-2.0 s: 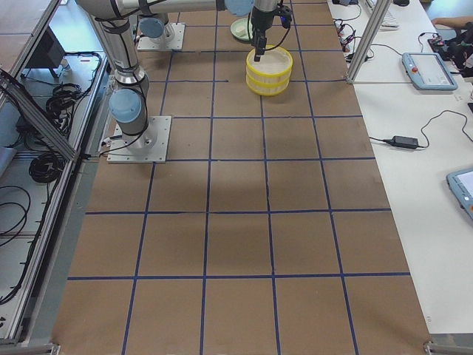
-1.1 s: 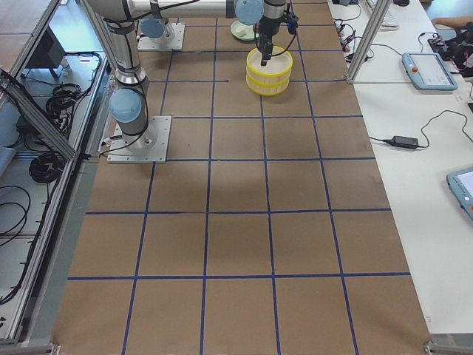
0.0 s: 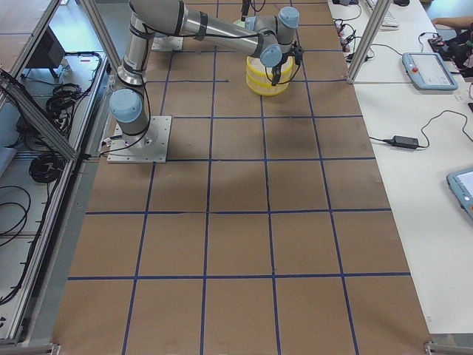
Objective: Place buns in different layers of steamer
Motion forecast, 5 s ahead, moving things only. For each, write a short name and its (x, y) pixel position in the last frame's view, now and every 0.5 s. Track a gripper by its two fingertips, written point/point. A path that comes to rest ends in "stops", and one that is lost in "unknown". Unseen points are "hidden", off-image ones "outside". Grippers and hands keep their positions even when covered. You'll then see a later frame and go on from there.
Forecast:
yellow steamer layer: (269, 66) (269, 65) (269, 65) (269, 67) (270, 77) (271, 87) (271, 90) (273, 83) (274, 70) (274, 63) (273, 64)
robot's left gripper: (242, 12)/(242, 21) (241, 21)/(241, 30) (240, 26)/(239, 33) (248, 19)/(248, 20) (262, 15)/(262, 16) (274, 49)/(275, 49) (271, 58)/(274, 63) (273, 42)/(274, 51) (259, 20)/(256, 29) (252, 18)/(248, 26) (256, 19)/(253, 27)
robot's right gripper: (273, 72)/(273, 84) (272, 76)/(272, 83) (269, 79)/(269, 80) (274, 79)/(274, 80) (280, 98)/(280, 99) (279, 103)/(280, 105) (279, 103)/(279, 104) (279, 98)/(279, 100) (275, 80)/(275, 81) (271, 75)/(270, 76) (271, 76)/(270, 77)

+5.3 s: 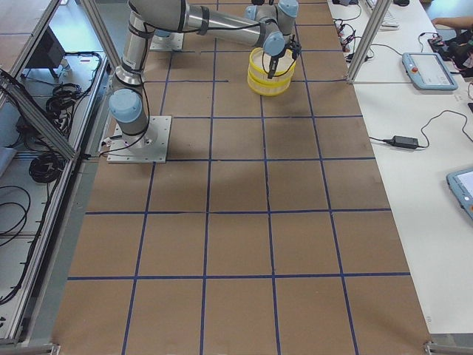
robot's left gripper: (258, 19)/(256, 25) (257, 24)/(256, 26) (260, 18)/(260, 18) (262, 19)/(262, 20) (266, 32)/(266, 32) (268, 33)/(268, 33) (270, 37)/(270, 37) (276, 45)/(280, 47) (274, 28)/(275, 35) outside/(256, 5) outside
robot's right gripper: (270, 76)/(270, 78) (267, 78)/(266, 80) (269, 77)/(269, 78) (269, 77)/(268, 78) (269, 78)/(268, 79) (268, 76)/(267, 80) (271, 61)/(269, 73) (255, 40)/(255, 55) (252, 44)/(253, 59) (254, 46)/(256, 60) (256, 46)/(259, 60)

